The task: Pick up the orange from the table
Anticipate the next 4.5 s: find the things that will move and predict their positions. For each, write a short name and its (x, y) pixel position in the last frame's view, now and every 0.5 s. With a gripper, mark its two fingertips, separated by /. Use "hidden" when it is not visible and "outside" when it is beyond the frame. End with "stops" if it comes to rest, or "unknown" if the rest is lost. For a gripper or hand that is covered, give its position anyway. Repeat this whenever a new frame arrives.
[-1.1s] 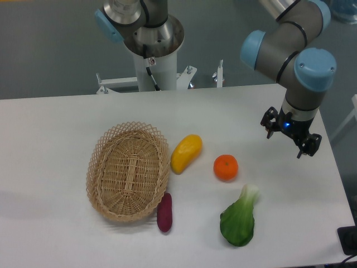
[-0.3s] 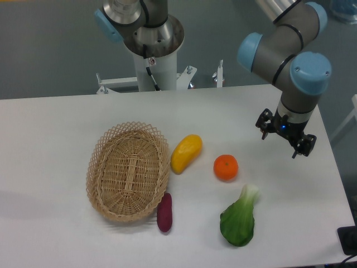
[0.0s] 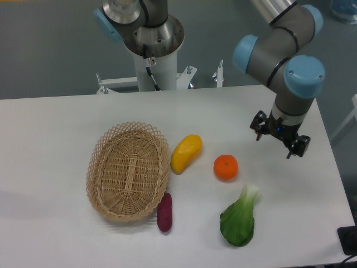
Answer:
orange: (226, 167) (226, 167) (226, 167) (226, 167) (229, 169) (236, 167) (251, 167) (265, 166) (272, 166) (274, 166)
gripper: (289, 155)/(260, 139) (258, 166)/(230, 153) (241, 166)/(214, 154) (242, 170)/(215, 160) (235, 173)/(219, 167) (243, 170)/(227, 164) (257, 171)/(239, 164) (274, 170)/(255, 162) (281, 170)/(263, 161) (282, 171)/(265, 161)

